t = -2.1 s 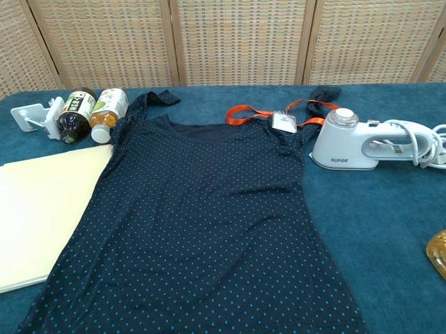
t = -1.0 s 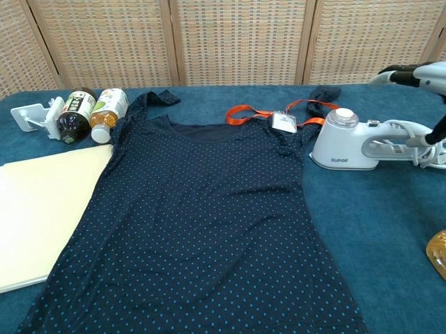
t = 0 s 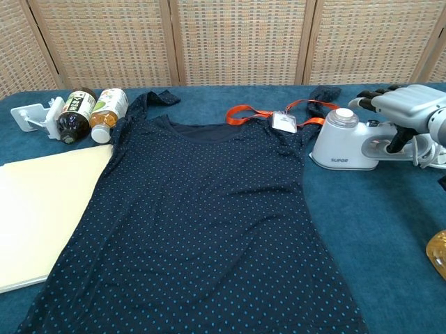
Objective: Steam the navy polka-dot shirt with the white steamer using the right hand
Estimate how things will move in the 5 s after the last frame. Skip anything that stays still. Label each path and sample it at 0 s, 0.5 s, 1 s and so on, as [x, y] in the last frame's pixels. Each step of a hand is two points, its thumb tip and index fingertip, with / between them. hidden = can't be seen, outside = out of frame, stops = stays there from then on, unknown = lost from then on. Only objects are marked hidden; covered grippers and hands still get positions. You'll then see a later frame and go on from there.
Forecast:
white handheld steamer: [369, 142] [370, 141] [364, 129] [347, 90] [274, 115] [216, 188] [227, 206] [274, 198] [285, 225] [263, 269] [268, 269]
right robot hand: [378, 146]/[348, 105] [378, 141]/[350, 98] [372, 125]/[362, 115] [358, 87]/[346, 73] [289, 108]/[274, 93] [233, 175]/[214, 161] [244, 192]/[220, 176] [294, 187]/[271, 171] [305, 209]/[276, 194] [283, 249]/[245, 237] [288, 246]/[249, 237]

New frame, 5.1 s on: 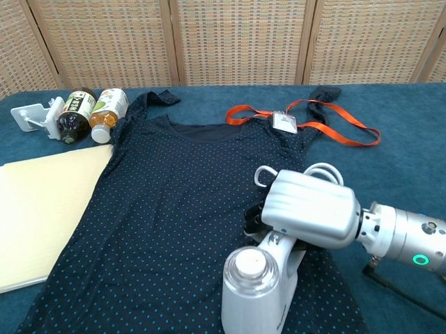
white handheld steamer: [270, 269] [302, 216] [274, 170] [244, 178] [214, 217] [215, 229] [258, 198] [261, 206] [229, 246] [242, 239] [270, 210]
right robot hand: [289, 246]/[249, 237] [316, 193]/[284, 182] [286, 153]/[261, 141] [257, 165]/[236, 153] [230, 202]/[206, 189] [233, 212]/[206, 199] [276, 186]/[252, 173] [279, 193]/[254, 179] [251, 225]/[220, 211] [263, 218]/[232, 204] [289, 195]/[261, 182]

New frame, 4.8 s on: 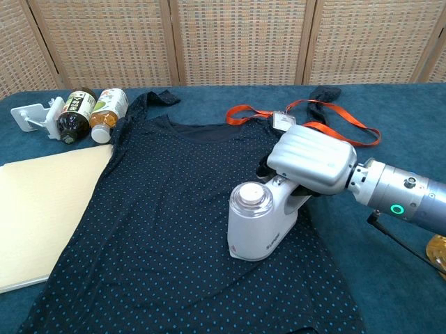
white handheld steamer: [270, 208] [268, 213] [240, 266] [267, 239] [310, 183] [357, 119] [379, 129] [386, 137] [389, 144] [401, 156] [405, 175]
right robot hand: [289, 193]/[261, 180] [289, 199]/[261, 186] [264, 245]/[228, 234] [292, 220]/[259, 208] [332, 169]/[305, 156] [370, 109]/[350, 97] [391, 121]/[372, 111] [398, 132]/[366, 108] [400, 143]/[357, 99] [418, 153]/[373, 100] [445, 154]/[404, 106]

